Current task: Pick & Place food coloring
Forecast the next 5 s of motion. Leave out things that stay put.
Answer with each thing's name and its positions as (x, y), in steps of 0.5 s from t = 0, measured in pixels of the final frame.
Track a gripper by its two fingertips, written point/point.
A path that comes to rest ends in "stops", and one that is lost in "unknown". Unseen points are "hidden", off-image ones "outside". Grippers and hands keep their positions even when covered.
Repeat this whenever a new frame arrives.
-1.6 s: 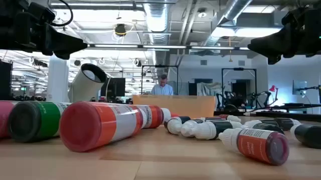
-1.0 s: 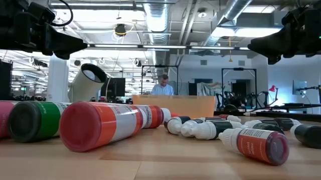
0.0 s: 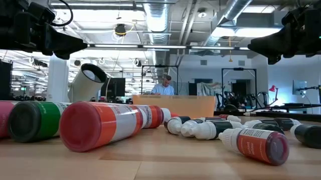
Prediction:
robot's left gripper: (87, 46)/(83, 43) (87, 46)/(83, 43) (87, 42)/(83, 38) (88, 44)/(84, 37) (87, 50)/(85, 41) (87, 50)/(84, 40) (88, 51)/(87, 43) (89, 50)/(88, 42) (89, 52)/(88, 44) (97, 9)/outside (144, 21)/(141, 14)
robot's right gripper: (251, 43)/(248, 47) (251, 43)/(248, 47) (251, 43)/(248, 47) (251, 40)/(248, 44) (251, 40)/(248, 46) (251, 37)/(248, 43) (254, 36)/(250, 42) (253, 37)/(250, 43) (253, 39)/(250, 45) (253, 39)/(250, 45) (254, 36)/(250, 42)

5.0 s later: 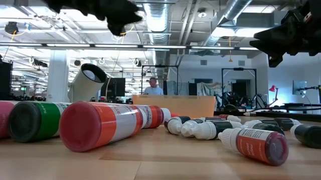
robot's left gripper: (144, 21)/(141, 14) (135, 69)/(137, 65) (143, 95)/(145, 94) (141, 102)/(144, 99) (140, 115)/(143, 113) (130, 117)/(133, 116) (122, 116)/(126, 116) (120, 116)/(123, 116) (124, 117)/(123, 116) (124, 117)/(122, 116) (113, 115)/(106, 113)
robot's right gripper: (254, 36)/(250, 42) (259, 37)/(253, 44) stops

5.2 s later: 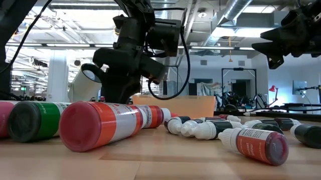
white-labelled bottle with pink nozzle: hidden hidden hidden hidden hidden (146, 92) (172, 69) (174, 51) (163, 32) (149, 30) (150, 42)
robot's left gripper: (114, 118)/(108, 116) (114, 117)/(109, 117) (113, 117)/(110, 117) (115, 117)/(111, 117) (126, 115)/(124, 115) (164, 90)/(163, 88) (190, 57)/(191, 57) (186, 55)/(188, 55) (175, 28)/(176, 27) (156, 18)/(156, 16) (160, 33)/(161, 32)

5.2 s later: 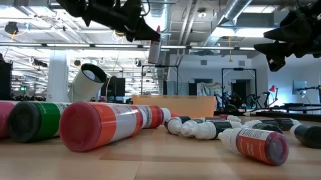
white-labelled bottle with pink nozzle: (155, 48) (150, 54) (146, 59) (146, 64) (156, 75) (155, 85) (155, 90) (154, 93) (154, 93) (155, 93) (152, 96)
robot's left gripper: (159, 38)/(160, 37) (153, 45)/(155, 44) (148, 50)/(151, 50) (147, 52)/(150, 52) (160, 67)/(162, 67) (157, 76)/(158, 75) (158, 83)/(159, 82) (156, 85)/(158, 85) (156, 85)/(159, 85) (158, 83)/(162, 82) (152, 90)/(156, 90)

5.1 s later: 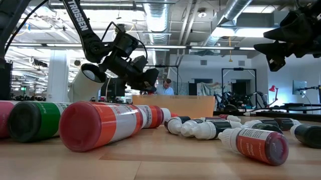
robot's left gripper: (151, 90)/(155, 90) (148, 92)/(153, 92) (155, 96)/(159, 96) (152, 95)/(157, 96) (150, 94)/(158, 96) (148, 88)/(156, 89) (151, 84)/(159, 86) (152, 61)/(159, 63) (132, 78)/(134, 81) (136, 100)/(137, 104) (142, 96)/(144, 100)

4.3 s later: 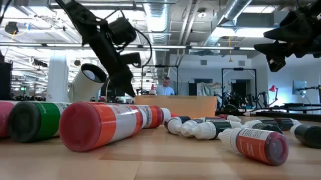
orange bin: (176, 107) (179, 107) (182, 107) stops
large pink bottle: (9, 119) (9, 119) (9, 119) (9, 119) (9, 119) (9, 119) (9, 119) (54, 118) hidden hidden hidden
large green bottle: (45, 121) (45, 121) (45, 121) (45, 121) (45, 121) (45, 121) (45, 121) (73, 122) (87, 122) (86, 122) (84, 122)
large red bottle with orange label: (102, 125) (102, 125) (102, 125) (102, 125) (102, 125) (102, 125) (102, 125) (105, 125) (118, 126) stops
red bottle with white cap: (145, 116) (145, 116) (145, 116) (145, 116) (145, 116) (145, 116) (145, 116) (150, 116) (161, 116) stops
robot's left gripper: (134, 95)/(136, 99) (140, 98)/(142, 101) (139, 98)/(141, 101) (117, 91)/(118, 89) (101, 78)/(96, 75) (36, 74)/(22, 61) outside (51, 130)/(37, 126) (110, 119)/(105, 120) (138, 112)/(135, 112) (142, 111)/(139, 111)
robot's right gripper: (263, 38)/(255, 48) (263, 38)/(255, 48) (263, 38)/(255, 48) (263, 38)/(255, 48) (273, 25)/(261, 35) (254, 34)/(244, 41) (244, 38)/(233, 44) (245, 37)/(235, 44) (249, 43)/(238, 49) (248, 49)/(237, 54) (237, 69)/(232, 73)

